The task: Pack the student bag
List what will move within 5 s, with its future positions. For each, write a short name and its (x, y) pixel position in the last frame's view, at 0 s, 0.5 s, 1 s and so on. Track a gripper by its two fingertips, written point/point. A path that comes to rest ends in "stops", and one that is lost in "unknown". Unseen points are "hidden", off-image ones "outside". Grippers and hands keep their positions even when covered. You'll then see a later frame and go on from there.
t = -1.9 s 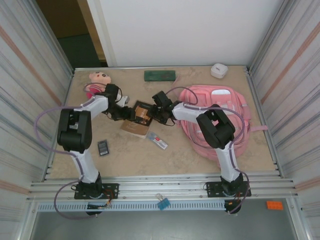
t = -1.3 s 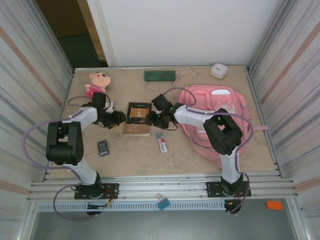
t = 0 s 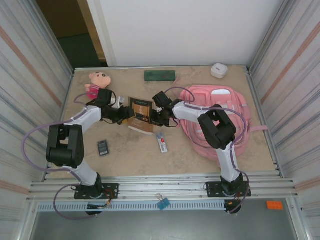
black and orange book: (141, 116) (141, 114) (138, 88) (159, 91) (171, 94) (173, 95) (173, 95) (173, 104) (169, 127) (165, 136) (166, 127)
robot's left gripper: (131, 119)/(136, 116) (134, 120)/(136, 119) (133, 99)/(134, 100) (151, 103)/(152, 104) (161, 108)/(162, 109) (163, 107)/(163, 109) (163, 106)/(163, 107) (159, 108)/(162, 113) (141, 114)/(147, 129) (145, 128)/(147, 144) (148, 129)/(149, 131)
robot's right gripper: (150, 124)/(152, 124) (150, 124)/(154, 125) (160, 95)/(168, 94) (173, 111)/(183, 107) (172, 111)/(176, 106) (179, 111)/(184, 107) (175, 114)/(177, 109) (181, 110)/(182, 109) (178, 139)/(179, 136) (173, 140)/(173, 137) (186, 125)/(194, 111)

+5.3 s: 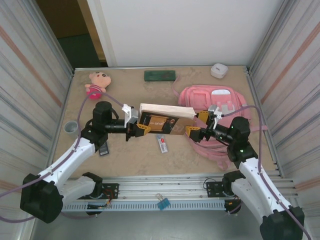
black and orange book: (166, 119) (171, 116) (223, 90) (241, 106) (237, 111) (229, 113) (223, 112) (221, 113) (222, 114) (210, 119) (199, 124)
pink backpack: (214, 121) (214, 121) (214, 121) (214, 121) (209, 122) (186, 121) (169, 117) (169, 117) (168, 116) (167, 114) (166, 112)
small white, red and blue stationery pack: (162, 143) (162, 143) (162, 143) (162, 143) (161, 143) (159, 143) (150, 148) stops
robot's left gripper: (151, 126)/(151, 128) (155, 120)/(155, 126) (168, 100)/(175, 114) (194, 99)/(199, 114) (197, 114)/(201, 128) (167, 116)/(174, 128) (151, 117)/(161, 127) (170, 120)/(176, 134) (174, 129)/(174, 129) (167, 109)/(168, 110) (165, 101)/(166, 102)
robot's right gripper: (186, 128)/(194, 116) (182, 123)/(182, 122) (224, 99)/(226, 100) (237, 112)/(239, 114) (235, 117)/(237, 118) (227, 117)/(229, 118) (223, 115)/(225, 117) (221, 117)/(223, 118) (222, 118)/(224, 119) (224, 122)/(226, 123) (204, 128)/(205, 129)

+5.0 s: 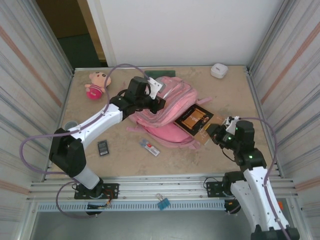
black and orange book: (199, 124) (182, 116) hidden hidden (166, 107) hidden hidden hidden hidden hidden hidden
pink backpack: (166, 112) (166, 112) (166, 110) (165, 109) (165, 111) (165, 111) (165, 112) (166, 112) (165, 110) (166, 106) (167, 104)
robot's left gripper: (165, 101)/(166, 102) (165, 99)/(165, 100) (166, 97)/(166, 97) (162, 93)/(163, 94) (162, 95)/(163, 95) (175, 119)/(175, 119) (168, 113)/(176, 121) (137, 114)/(147, 117) (134, 118)/(144, 119) (135, 112)/(145, 114) (137, 118)/(145, 119)
robot's right gripper: (204, 128)/(205, 129) (184, 121)/(185, 122) (172, 108)/(172, 109) (168, 106)/(169, 108) (179, 109)/(184, 116) (203, 111)/(211, 116) (192, 125)/(205, 120) (181, 145)/(182, 128) (178, 136)/(178, 135) (179, 107)/(180, 107) (182, 112)/(182, 111)

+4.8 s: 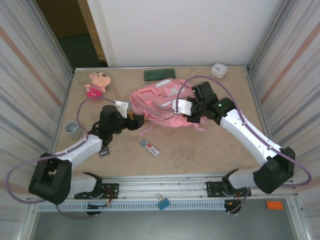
pink backpack: (167, 104) (167, 104) (167, 103) (166, 103) (166, 105) (166, 108) (168, 110) (172, 109) (175, 109) stops
robot's left gripper: (136, 115)/(145, 116) (136, 123)/(144, 124) (141, 125)/(146, 126) (148, 123)/(149, 123) (161, 134)/(162, 134) (152, 124)/(158, 138) (155, 120)/(158, 131) (163, 125)/(163, 125) (167, 126)/(167, 126) stops
robot's right gripper: (182, 112)/(182, 111) (182, 111)/(182, 111) (181, 109)/(181, 109) (181, 108)/(182, 108) (179, 116)/(179, 116) (185, 121)/(185, 121) (185, 124)/(185, 123) (190, 118)/(196, 112) (184, 129)/(193, 128) (169, 134)/(178, 135) (177, 128)/(179, 128)

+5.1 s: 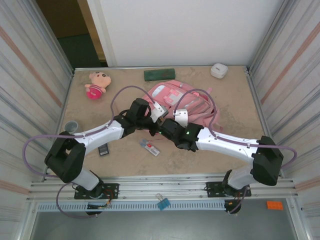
pink backpack: (178, 109) (174, 108) (170, 111) (169, 111) (169, 111) (168, 112) (168, 112) (167, 113) (164, 115) stops
robot's left gripper: (168, 125)/(168, 125) (162, 124)/(162, 124) (149, 120)/(158, 125) (143, 127)/(153, 125) (140, 122)/(150, 117) (154, 136)/(157, 133) (151, 130)/(152, 129) (150, 131)/(151, 130) (144, 129)/(145, 129) (134, 121)/(144, 121) (161, 127)/(164, 142)
robot's right gripper: (178, 127)/(179, 127) (187, 127)/(188, 127) (180, 139)/(180, 139) (170, 148)/(170, 148) (160, 145)/(160, 145) (159, 146)/(160, 146) (179, 143)/(179, 143) (176, 143)/(178, 143) (182, 141)/(183, 141) (176, 141)/(177, 141) (174, 140)/(175, 140)

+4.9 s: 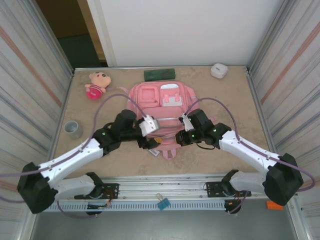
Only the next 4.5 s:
robot's left gripper: (156, 125)/(161, 139) (167, 131)/(168, 141) (165, 134)/(165, 135) (161, 132)/(162, 142) (170, 129)/(171, 134) (167, 132)/(167, 132) (161, 134)/(162, 134) (157, 127)/(159, 140) (150, 122)/(153, 136) (157, 128)/(157, 134)
robot's right gripper: (175, 140)/(175, 140) (174, 140)/(174, 140) (181, 132)/(181, 132) (183, 132)/(184, 132) (182, 133)/(182, 133) (188, 126)/(189, 126) (193, 120)/(194, 120) (194, 115)/(200, 117) (181, 122)/(188, 118) (182, 121)/(190, 116)

